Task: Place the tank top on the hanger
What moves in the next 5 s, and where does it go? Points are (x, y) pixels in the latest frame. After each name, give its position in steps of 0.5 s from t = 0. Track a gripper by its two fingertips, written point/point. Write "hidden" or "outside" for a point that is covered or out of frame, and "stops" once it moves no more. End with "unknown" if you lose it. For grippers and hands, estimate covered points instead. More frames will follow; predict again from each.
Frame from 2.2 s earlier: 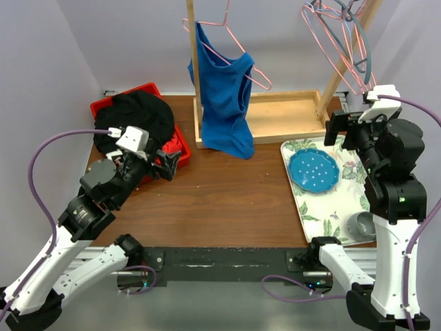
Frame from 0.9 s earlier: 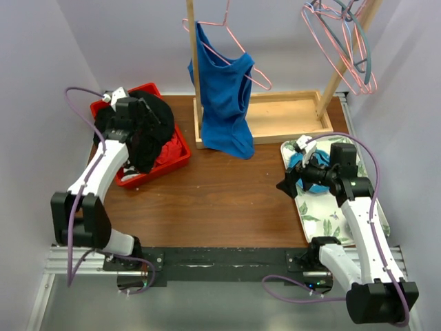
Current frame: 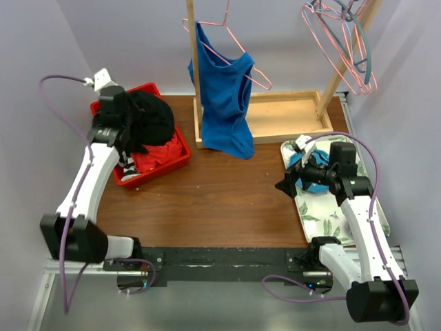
black tank top: (135, 127) (155, 101) (192, 120) (226, 167) (230, 182) (224, 180) (226, 181) (227, 178) (227, 177) (232, 174) (223, 167)
robot's left gripper: (135, 105)/(135, 105) (157, 56)/(157, 56) (195, 69)/(195, 69) (246, 130)/(246, 130) (190, 154)/(203, 152) (174, 154)/(193, 159) (191, 194)/(202, 194) (218, 200)/(230, 204) (221, 205)/(225, 207) (217, 189)/(217, 189) (171, 108)/(171, 108)
robot's right gripper: (276, 185)/(289, 168) (278, 185)/(290, 164) (281, 177)/(292, 152) (280, 182)/(290, 159) (271, 214)/(269, 189) (238, 234)/(227, 216) (230, 221)/(230, 220) (257, 204)/(257, 203) (263, 196)/(263, 195) (271, 174)/(271, 173) (307, 123)/(307, 123)

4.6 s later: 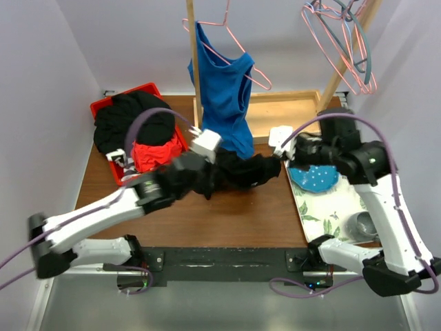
black tank top: (234, 172) (219, 166) (226, 205) stops
robot's left gripper: (216, 164)/(216, 164) (174, 109)/(174, 109) (210, 169)/(210, 169) (203, 166)/(223, 178) (181, 165)/(203, 180) (176, 171)/(198, 185) stops
robot's right gripper: (277, 157)/(278, 156) (311, 122)/(312, 122) (288, 178)/(288, 178) (292, 158)/(306, 138) (320, 69)/(347, 63) (326, 62)/(349, 60) (334, 60)/(358, 60) (333, 64)/(355, 64) (337, 65)/(350, 64) (334, 68)/(335, 68) (334, 61)/(335, 61)

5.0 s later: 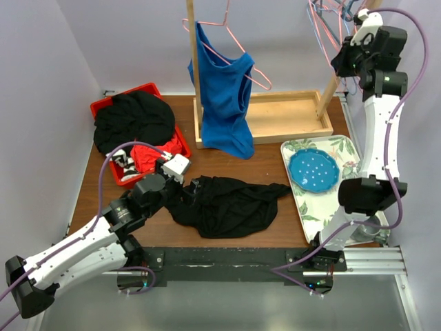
pink wire hanger: (329, 38) (311, 83) (293, 129) (274, 166) (252, 185) (250, 195) (252, 194) (280, 185) (289, 185) (286, 188) (278, 186)
robot's left gripper: (178, 172)/(199, 185) (178, 171)/(200, 185) (201, 168)/(213, 194) (225, 169)/(228, 199) (227, 162)/(231, 188) (232, 195)/(232, 195) (234, 200)/(234, 200) (208, 170)/(224, 187) (202, 188)/(214, 195) (211, 189)/(213, 190) (215, 187)/(215, 187)
robot's right gripper: (334, 61)/(335, 61) (331, 78)/(332, 78) (327, 159)/(328, 158) (310, 188)/(311, 188) (288, 194)/(288, 193) (280, 207)/(279, 200) (253, 200)/(249, 192) (276, 183)/(276, 182) (284, 186)/(284, 186) (281, 190)/(281, 190) (272, 190)/(272, 189)

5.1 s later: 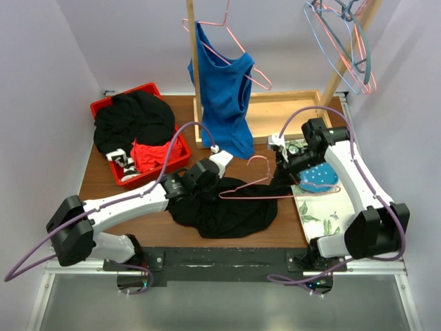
pink wire hanger: (276, 185) (266, 174) (253, 169) (252, 168) (253, 176) (245, 181) (230, 172) (228, 166) (223, 168) stops
robot's left gripper: (216, 186)/(216, 186) (218, 178)/(218, 178) (226, 165)/(226, 165) (203, 148)/(220, 169) (219, 170)/(220, 197) (227, 191)/(227, 191) (216, 189)/(217, 189) (220, 184)/(220, 184) (217, 188)/(218, 188) (216, 189)/(217, 189) (214, 190)/(214, 190)
robot's right gripper: (270, 186)/(270, 185) (260, 176)/(260, 175) (247, 170)/(247, 169) (246, 169)/(246, 169) (247, 181)/(247, 181) (248, 186)/(247, 184) (268, 162)/(278, 143) (252, 193)/(263, 176) (253, 184)/(261, 176) (257, 187)/(260, 185) (270, 180)/(270, 179)

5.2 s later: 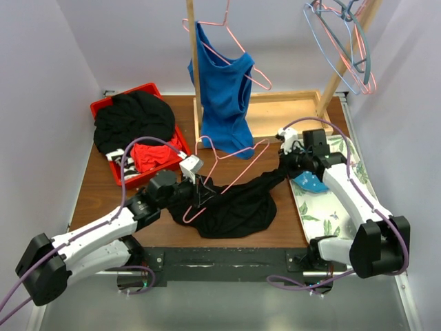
black tank top: (229, 205) (234, 200) (235, 199) (234, 200) (226, 211) (225, 212) (225, 211) (232, 202) (242, 187) (264, 147) (277, 111)
pink wire hanger: (223, 171) (229, 177) (234, 183) (238, 190) (238, 194) (238, 196) (238, 193) (259, 174) (288, 153) (308, 105) (307, 61)
robot's left gripper: (214, 192)/(215, 192) (218, 198)/(218, 198) (218, 202)/(219, 202) (225, 208)/(226, 208) (223, 208)/(223, 209) (220, 208)/(220, 208) (220, 202)/(220, 203) (213, 181)/(219, 196) (181, 161)/(200, 181) (174, 166)/(194, 184) (172, 165)/(193, 183)
robot's right gripper: (278, 172)/(279, 172) (289, 154)/(289, 154) (289, 148)/(289, 148) (274, 147)/(275, 145) (276, 179)/(284, 155) (280, 184)/(284, 157) (274, 199)/(272, 180) (279, 193)/(279, 193) (308, 178)/(308, 178) (325, 139)/(326, 138) (322, 90)/(323, 90)

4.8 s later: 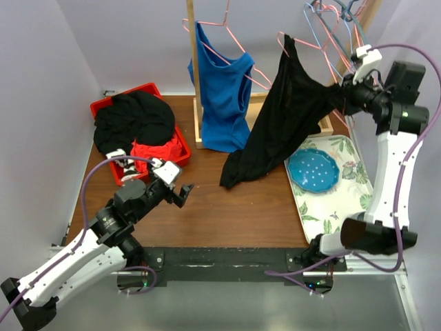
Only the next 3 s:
black tank top: (281, 116) (268, 106) (254, 106) (247, 106) stops
pink wire hanger: (320, 66) (284, 52) (253, 39) (239, 43) stops
robot's left gripper: (173, 165)/(194, 183) (172, 165)/(193, 182) (170, 164)/(192, 180) (170, 165)/(192, 181) (169, 164)/(191, 180) (166, 159)/(190, 174) (147, 141)/(174, 153)
robot's right gripper: (330, 99)/(331, 98) (307, 72)/(307, 71) (268, 61)/(269, 60) (254, 68)/(264, 61) (297, 82)/(325, 67) (300, 138)/(327, 122) (311, 144)/(341, 139)

